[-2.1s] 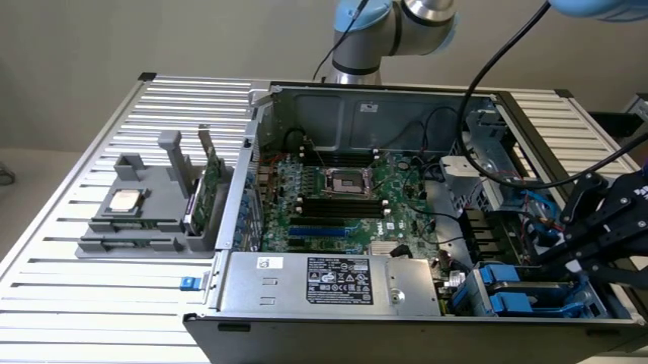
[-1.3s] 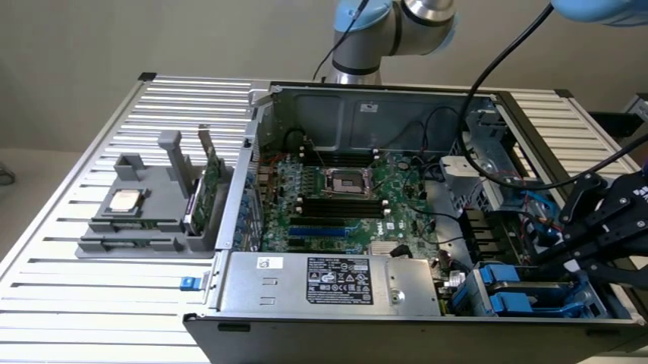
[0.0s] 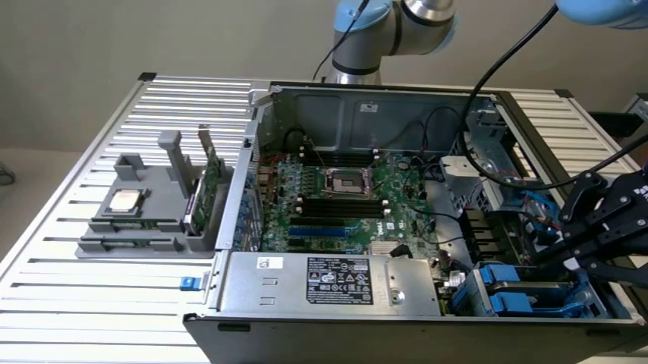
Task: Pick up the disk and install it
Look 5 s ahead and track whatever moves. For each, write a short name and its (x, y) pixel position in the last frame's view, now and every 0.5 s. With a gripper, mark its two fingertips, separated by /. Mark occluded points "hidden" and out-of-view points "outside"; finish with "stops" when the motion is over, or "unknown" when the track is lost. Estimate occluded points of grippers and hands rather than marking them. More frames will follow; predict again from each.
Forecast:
gripper: (545, 269)/(542, 263) (544, 270)/(541, 264) (542, 271)/(539, 265) (544, 271)/(541, 265) (546, 271)/(543, 265) (542, 273)/(539, 267) (541, 273)/(538, 267) (542, 277)/(535, 263) (548, 283)/(534, 253) (558, 290)/(534, 241) (569, 294)/(537, 230)

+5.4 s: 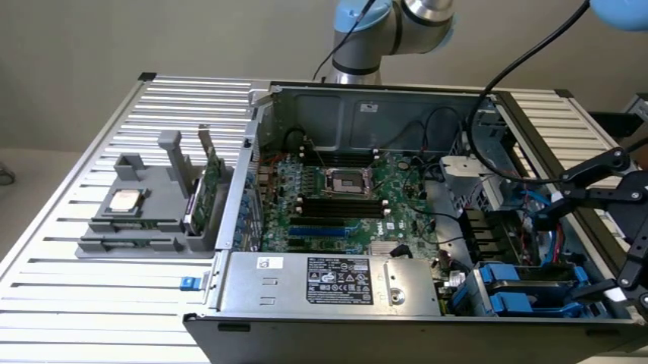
gripper: (575, 296)/(538, 223) (576, 293)/(539, 220) (578, 290)/(539, 217) (583, 286)/(542, 212) (575, 285)/(536, 211) (556, 286)/(521, 211) (547, 286)/(517, 220) (537, 280)/(514, 228) (535, 266)/(518, 227) stops

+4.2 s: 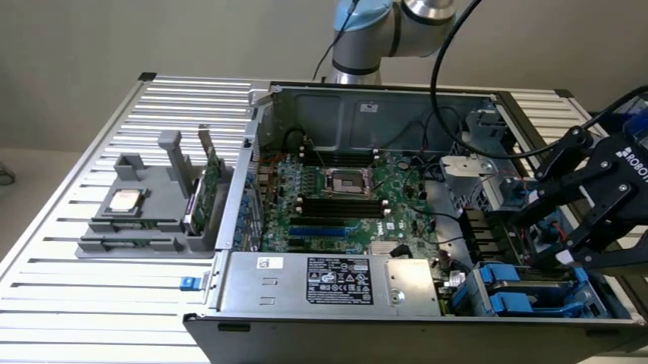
gripper: (536, 265)/(519, 225) (534, 265)/(516, 225) (532, 265)/(515, 225) (532, 265)/(515, 225) (533, 263)/(516, 224) (538, 260)/(521, 222) (542, 256)/(525, 219) (547, 256)/(529, 219) stops

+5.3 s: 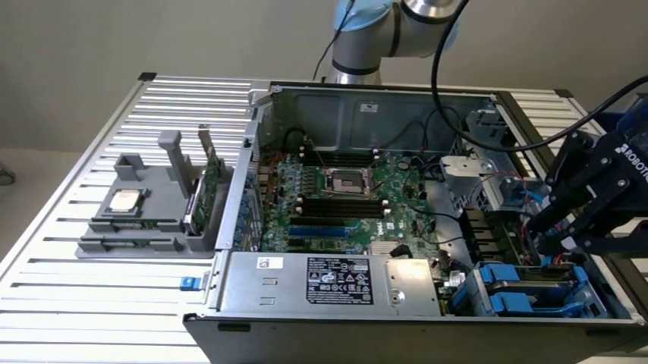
gripper: (548, 254)/(534, 227) (543, 246)/(539, 237) (544, 245)/(540, 237) (542, 248)/(538, 240) (538, 251)/(535, 244) (537, 252)/(533, 244) (533, 254)/(530, 246) (533, 257)/(530, 249) (533, 261)/(529, 254) stops

